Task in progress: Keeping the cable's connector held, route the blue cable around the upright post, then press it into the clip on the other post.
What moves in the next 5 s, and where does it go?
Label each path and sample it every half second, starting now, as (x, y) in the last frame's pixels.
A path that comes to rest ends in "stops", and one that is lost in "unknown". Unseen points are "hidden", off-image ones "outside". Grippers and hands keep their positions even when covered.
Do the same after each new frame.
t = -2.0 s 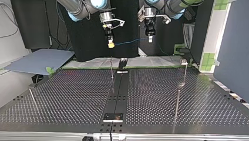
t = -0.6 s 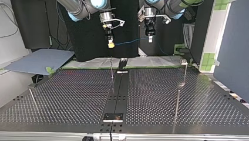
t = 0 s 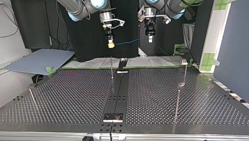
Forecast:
blue cable: (141, 41) (141, 41) (141, 41) (141, 41) (141, 40) (140, 39) (140, 39) (142, 41) (146, 45) (149, 52) (153, 60)
robot's left gripper: (150, 41) (150, 41) (150, 41) (150, 40) (151, 40) (151, 40) (151, 40) (154, 43) (161, 44) (165, 55) (173, 65)
robot's right gripper: (111, 45) (111, 45) (111, 45) (111, 45) (111, 45) (108, 40) (108, 39) (111, 43) (113, 54) (113, 63) (117, 69)

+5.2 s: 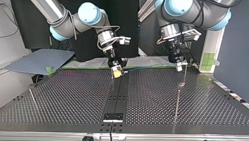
blue cable: (154, 63) (160, 72) (165, 81) (167, 87) (166, 90) (163, 89) (161, 88) (160, 87) (160, 85) (159, 83) (158, 81)
robot's left gripper: (179, 69) (188, 81) (202, 95) (210, 105) (212, 112) (194, 110) (182, 105) (181, 104) (180, 102) (176, 99) (176, 99)
robot's right gripper: (118, 73) (119, 85) (121, 97) (124, 104) (126, 102) (127, 100) (126, 96) (129, 88) (130, 83) (129, 74) (127, 67)

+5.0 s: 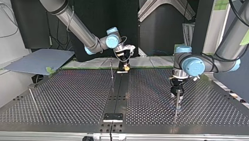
blue cable: (158, 81) (157, 78) (156, 76) (155, 76) (155, 76) (154, 76) stops
robot's left gripper: (176, 99) (176, 99) (177, 99) (177, 99) (177, 99) (178, 99) (179, 99) (180, 99) (181, 99) (182, 95) (180, 93)
robot's right gripper: (127, 67) (127, 58) (123, 51) (118, 45) (114, 45) (110, 42) (107, 43) (101, 44) (96, 49) (97, 47) (97, 47)

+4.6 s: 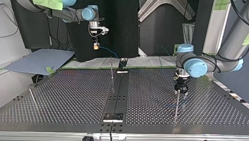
robot's left gripper: (181, 95) (179, 93) (179, 90) (182, 89) (185, 86) (184, 81) (181, 79) (183, 80) (186, 81) (182, 77) (185, 77)

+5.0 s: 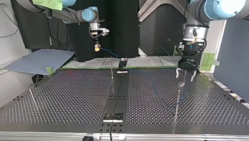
robot's left gripper: (185, 77) (186, 87) (198, 93) (183, 83) (180, 80) (183, 85) (186, 82) (190, 81) (190, 83) (177, 87) (159, 91)

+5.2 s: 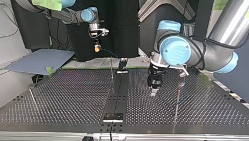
robot's left gripper: (152, 90) (148, 90) (154, 89) (155, 92) (155, 88) (155, 88) (154, 81) (151, 78) (145, 74) (140, 70) (136, 67)

